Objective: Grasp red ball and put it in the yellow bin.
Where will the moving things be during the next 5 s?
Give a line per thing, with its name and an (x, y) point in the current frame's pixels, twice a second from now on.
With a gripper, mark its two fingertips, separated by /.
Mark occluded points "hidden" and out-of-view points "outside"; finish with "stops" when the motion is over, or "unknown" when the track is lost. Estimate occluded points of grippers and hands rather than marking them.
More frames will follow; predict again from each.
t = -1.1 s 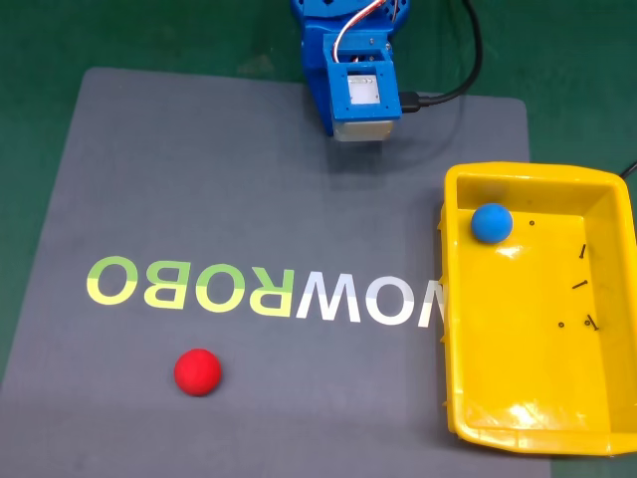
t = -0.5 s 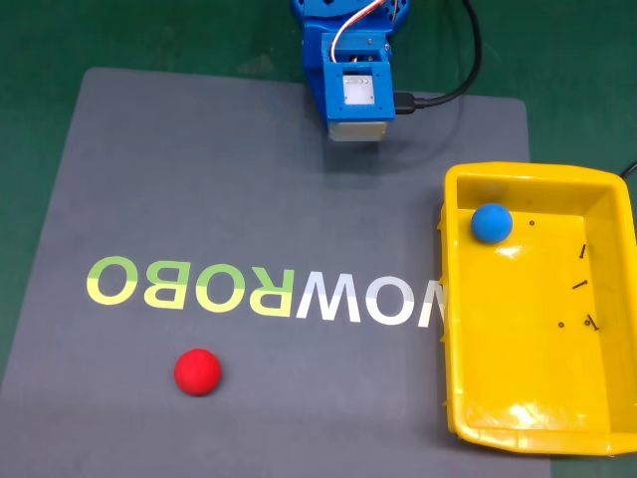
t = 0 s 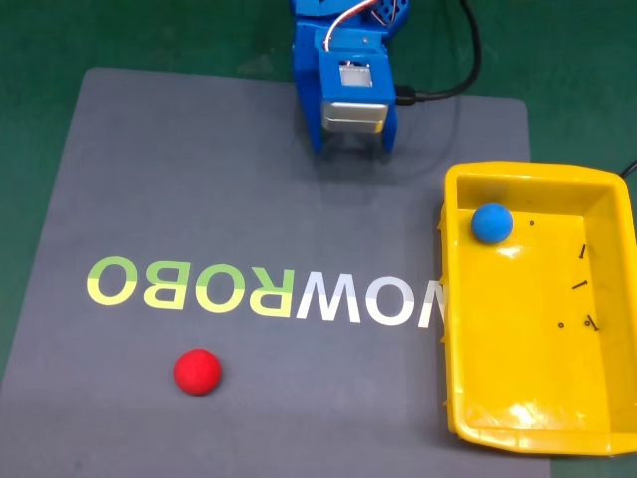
red ball: (197, 371) (197, 371) (197, 371) (197, 371) (197, 371) (222, 370) (262, 369) (303, 367) (384, 338) (491, 290) (544, 290)
blue gripper: (317, 153)/(388, 152) (248, 194)/(331, 203) (190, 257)/(275, 274) (166, 309)/(247, 332) (160, 340)/(237, 363) (186, 357)/(257, 375) (231, 368)/(294, 379) (276, 378)/(331, 383) (368, 347)/(427, 338) (492, 288)/(561, 261) (497, 246)/(555, 219)

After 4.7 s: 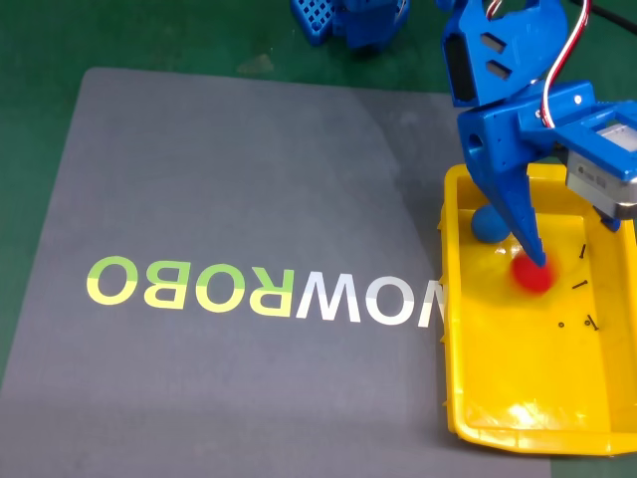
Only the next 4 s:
red ball: (533, 271) (551, 302) (568, 333) (575, 346) stops
blue gripper: (541, 265)/(614, 230) (467, 234)/(515, 212) (393, 203)/(416, 194) (353, 173)/(366, 170) (335, 145)/(348, 144) (328, 133)/(341, 133) stops

